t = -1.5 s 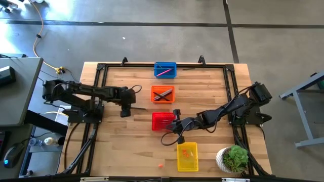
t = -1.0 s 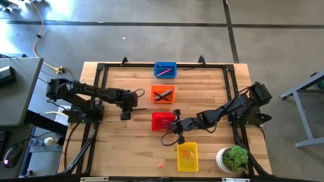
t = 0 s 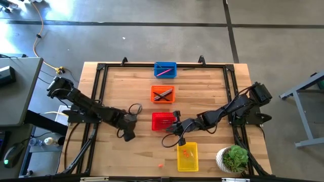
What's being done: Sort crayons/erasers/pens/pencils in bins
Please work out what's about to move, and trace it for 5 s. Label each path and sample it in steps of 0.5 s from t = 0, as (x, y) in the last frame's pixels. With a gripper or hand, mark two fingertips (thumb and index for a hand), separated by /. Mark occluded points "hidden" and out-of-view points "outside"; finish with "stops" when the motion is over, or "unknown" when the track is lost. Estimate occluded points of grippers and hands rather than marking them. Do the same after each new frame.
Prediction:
dark green pencil: hidden hidden (135, 115) (133, 116) (132, 118) (134, 122) (136, 127) (138, 132) (142, 143) (145, 147) (147, 146)
robot's left gripper: (131, 127)/(132, 130) (131, 125)/(132, 127) (130, 127)/(130, 128) (125, 130)/(125, 131) (124, 128)/(125, 131) (124, 129)/(125, 130) (124, 130)/(124, 130) (124, 132)/(124, 132) (128, 144)/(128, 144) (133, 145)/(133, 145) (134, 145)/(134, 145)
robot's right gripper: (166, 130)/(166, 130) (166, 130)/(166, 130) (166, 130)/(165, 130) (166, 130)/(165, 130) (166, 130)/(165, 130) (166, 131)/(165, 130) (165, 131)/(165, 130) (156, 137)/(156, 136) (158, 143)/(159, 140) (162, 147)/(162, 141) (160, 147)/(160, 141)

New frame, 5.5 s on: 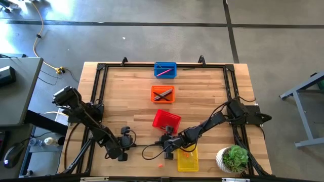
dark green pencil: (148, 146) (148, 145) (148, 145) (149, 145) (149, 147) (148, 148) (149, 147) (149, 147) (150, 138) (149, 133) (152, 123)
robot's left gripper: (135, 144)/(135, 144) (136, 145)/(136, 145) (136, 145)/(136, 146) (132, 142)/(131, 146) (132, 141)/(131, 146) (138, 143)/(137, 149) (140, 149)/(138, 155) (138, 152)/(138, 152) (140, 142)/(140, 142) (143, 137)/(143, 137) (152, 126)/(152, 126)
robot's right gripper: (160, 147)/(160, 142) (161, 146)/(161, 143) (161, 145)/(161, 144) (162, 145)/(162, 145) (162, 144)/(161, 144) (160, 144)/(160, 143) (160, 143)/(160, 143) (160, 143)/(160, 143) (161, 145)/(159, 140) (173, 137)/(172, 133) (171, 125)/(171, 125)

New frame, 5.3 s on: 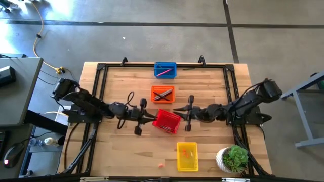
dark green pencil: (156, 116) (158, 111) (162, 109) (168, 111) (168, 111) (168, 111) (168, 110) (168, 109) (168, 108) (168, 108) (167, 101)
robot's left gripper: (158, 119)/(158, 119) (160, 112)/(160, 113) (164, 115)/(164, 115) (168, 116)/(168, 116) (168, 116)/(168, 117) (168, 116)/(168, 117) (168, 116)/(167, 116) (168, 115)/(168, 115) (168, 114)/(168, 114) stops
robot's right gripper: (173, 112)/(173, 111) (168, 111)/(169, 103) (164, 111)/(165, 103) (164, 111)/(164, 104) (165, 111)/(166, 101) (168, 114)/(169, 103) (168, 111)/(168, 104) (168, 109)/(168, 106) (168, 108)/(168, 104) (168, 104)/(168, 104) (168, 103)/(168, 103)

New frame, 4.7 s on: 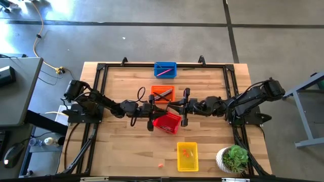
dark green pencil: (168, 107) (167, 96) (166, 85) (165, 74) (166, 67) stops
hand on the right: outside outside outside outside (175, 173)/(179, 168) (175, 172)/(178, 167) (178, 173)/(181, 168) (179, 180)/(183, 175) outside outside outside
robot's left gripper: (168, 113)/(168, 114) (168, 112)/(168, 115) (163, 110)/(163, 115) (154, 111)/(154, 113) (153, 112)/(153, 112) (153, 112)/(153, 112) (153, 112)/(153, 112) (153, 113)/(153, 113) (150, 116)/(150, 116) (151, 117)/(151, 117) (149, 114)/(149, 114)
robot's right gripper: (168, 103)/(168, 103) (168, 103)/(168, 103) (169, 95)/(169, 95) (165, 73)/(165, 73) (162, 62)/(162, 62) (161, 65)/(161, 65) (162, 67)/(163, 65) (165, 69)/(165, 67) (174, 101)/(174, 101) (183, 126)/(183, 126) (180, 116)/(180, 116)

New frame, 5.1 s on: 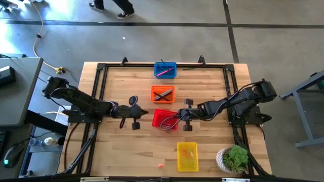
robot's left gripper: (148, 113)/(148, 113) (148, 112)/(148, 112) (149, 112)/(149, 112) (151, 107)/(151, 108) (152, 102)/(152, 102) (151, 101)/(151, 101) stops
robot's right gripper: (179, 116)/(179, 116) (180, 114)/(180, 114) (178, 117)/(178, 117) (181, 98)/(181, 98) (186, 71)/(186, 71) (186, 69)/(186, 67) (189, 65)/(189, 65) (189, 67)/(189, 67) (189, 66)/(189, 66) (189, 68)/(189, 68) (190, 71)/(190, 71)

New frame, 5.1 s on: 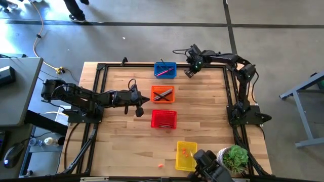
hand on the right: outside (210, 168)/(213, 162) (208, 167)/(211, 160) (204, 164)/(206, 158) (202, 162)/(204, 156) (202, 162)/(204, 156) (203, 164)/(206, 158) (205, 165)/(207, 159) (206, 166)/(208, 161) (205, 168)/(208, 163) (205, 171)/(208, 165)

